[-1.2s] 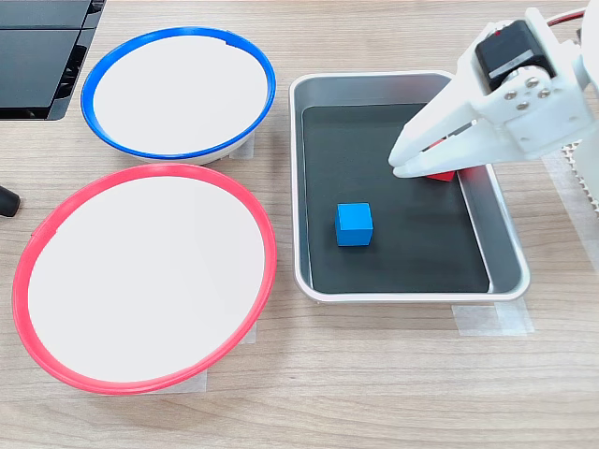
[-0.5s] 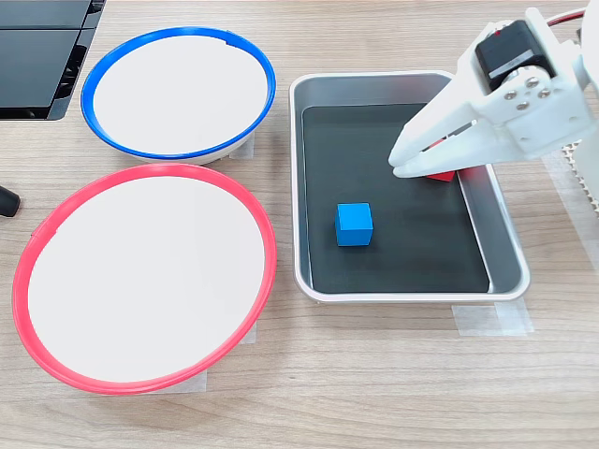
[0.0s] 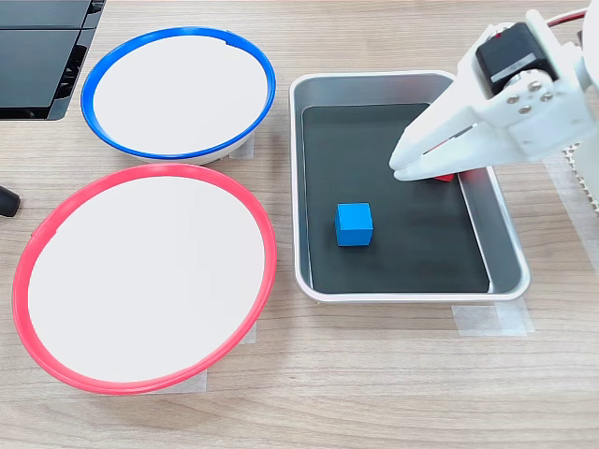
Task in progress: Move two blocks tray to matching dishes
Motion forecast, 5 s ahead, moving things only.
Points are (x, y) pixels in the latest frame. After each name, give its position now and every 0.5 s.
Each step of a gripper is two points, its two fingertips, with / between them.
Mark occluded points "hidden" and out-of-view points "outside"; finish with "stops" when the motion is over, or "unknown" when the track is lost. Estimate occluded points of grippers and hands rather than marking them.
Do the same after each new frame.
red cube: (441, 161) (441, 161) (440, 159) (439, 154) (438, 150) (398, 170) (299, 228) (200, 286) (160, 309) stops
blue cube: (354, 224) (354, 224) (354, 224) (354, 224) (354, 224) (354, 224) (354, 224) (354, 224) (354, 224) (352, 220) (335, 164)
gripper: (403, 162)/(403, 162) (415, 158)/(398, 172) (373, 104)/(368, 129) (406, 91)/(404, 117) (455, 132)/(456, 160) (410, 134)/(409, 145) (204, 216)/(195, 226) (175, 273)/(162, 296) (365, 150)/(362, 162) (364, 212)/(362, 254) (353, 213)/(352, 225)

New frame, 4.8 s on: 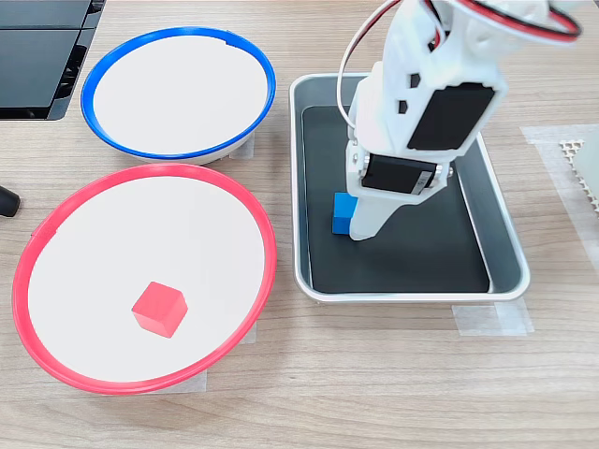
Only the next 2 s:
blue cube: (350, 214) (313, 90) (219, 89) (160, 121) (160, 121)
gripper: (361, 222)/(360, 235) (322, 97)/(317, 106) (203, 66)/(193, 68) (168, 41)/(160, 39) (316, 83)/(316, 83)

